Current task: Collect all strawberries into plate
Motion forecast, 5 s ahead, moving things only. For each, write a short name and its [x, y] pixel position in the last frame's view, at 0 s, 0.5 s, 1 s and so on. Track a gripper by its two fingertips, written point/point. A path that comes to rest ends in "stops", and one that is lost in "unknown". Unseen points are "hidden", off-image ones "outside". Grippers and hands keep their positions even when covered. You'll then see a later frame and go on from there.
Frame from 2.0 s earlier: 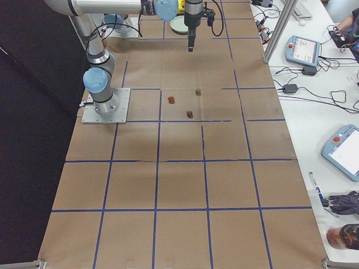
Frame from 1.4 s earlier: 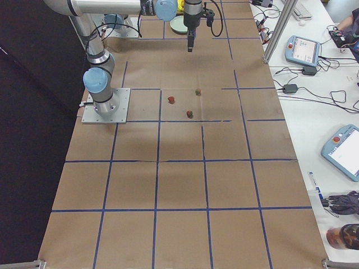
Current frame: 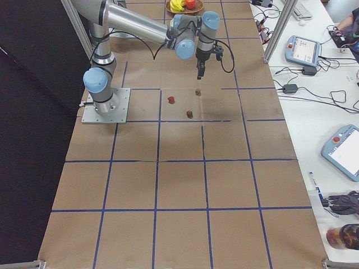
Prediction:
small dark red strawberry: [198, 92] [198, 92] [198, 92] [199, 84] [200, 76] [201, 69] [198, 60] stops
robot's right gripper: [198, 65]/[199, 76] [197, 82]/[197, 93] [196, 86]/[196, 96] [197, 90]/[197, 94] [202, 86]/[202, 90] [200, 66]/[200, 70] [198, 56]/[197, 60] [197, 54]/[196, 60] [201, 51]/[199, 60] [194, 66]/[194, 76] [178, 84]/[180, 96]

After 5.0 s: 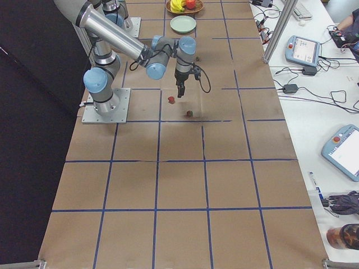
bright red strawberry: [171, 100] [172, 100] [173, 100] [175, 99] [184, 97] [192, 94] [200, 92] [204, 90] [206, 87] [203, 72] [200, 55]
robot's left gripper: outside [190, 12]/[188, 18] [198, 31]/[195, 38] [201, 46]/[198, 53] [199, 52]/[197, 58] [199, 54]/[197, 58] [198, 55]/[197, 60] [198, 57]/[197, 60] [201, 41]/[200, 44] [189, 19]/[187, 22] [180, 19]/[178, 22]
robot's right gripper: [177, 86]/[179, 97] [168, 93]/[169, 105] [168, 96]/[168, 104] [173, 98]/[173, 102] [180, 96]/[181, 100] [190, 93]/[190, 98] [199, 89]/[200, 93] [203, 88]/[203, 92] [204, 85]/[204, 89] [201, 67]/[201, 70] [198, 54]/[198, 57]

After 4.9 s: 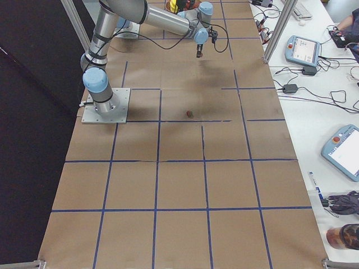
red strawberry with green top: [190, 114] [190, 114] [190, 114] [190, 114] [190, 114] [190, 114] [190, 114] [190, 114] [193, 112] [198, 102] [199, 83]
robot's left gripper: [181, 18]/[179, 21] [180, 18]/[177, 24] [182, 18]/[179, 24] [184, 16]/[182, 22] [187, 22]/[186, 28] [194, 41]/[193, 48] [197, 52]/[196, 58] [198, 53]/[198, 60] [198, 55]/[198, 60] [198, 51]/[198, 54] [192, 29]/[191, 32]
robot's right gripper: [199, 55]/[198, 58] [198, 55]/[197, 58] [201, 51]/[199, 58] [204, 52]/[204, 61] [201, 75]/[202, 86] [194, 100]/[194, 112] [190, 107]/[190, 119] [190, 110]/[190, 118] [193, 111]/[194, 116] [203, 102]/[203, 106] [204, 79]/[204, 82]

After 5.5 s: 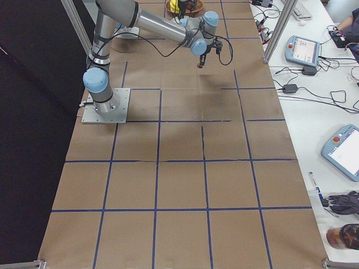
red strawberry with green top: [200, 65] [197, 60] [196, 57] [196, 57] [196, 57] [196, 57] [196, 57] hidden hidden hidden hidden
robot's left gripper: [181, 19]/[180, 22] [179, 18]/[177, 23] [182, 20]/[181, 26] [186, 26]/[185, 32] [192, 35]/[190, 42] [198, 50]/[195, 57] [198, 54]/[194, 61] [197, 56]/[196, 59] [198, 40]/[196, 43] [188, 22]/[186, 25] [183, 19]/[181, 22]
robot's right gripper: [201, 62]/[200, 65] [198, 56]/[197, 59] [198, 53]/[197, 59] [203, 48]/[201, 57] [201, 47]/[200, 58] [189, 42]/[188, 54] stops

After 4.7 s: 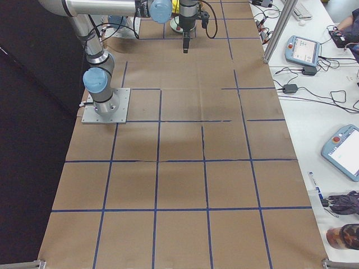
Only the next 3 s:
robot's left gripper: [185, 20]/[183, 23] [184, 17]/[180, 23] [186, 17]/[182, 24] [188, 13]/[186, 20] outside outside outside

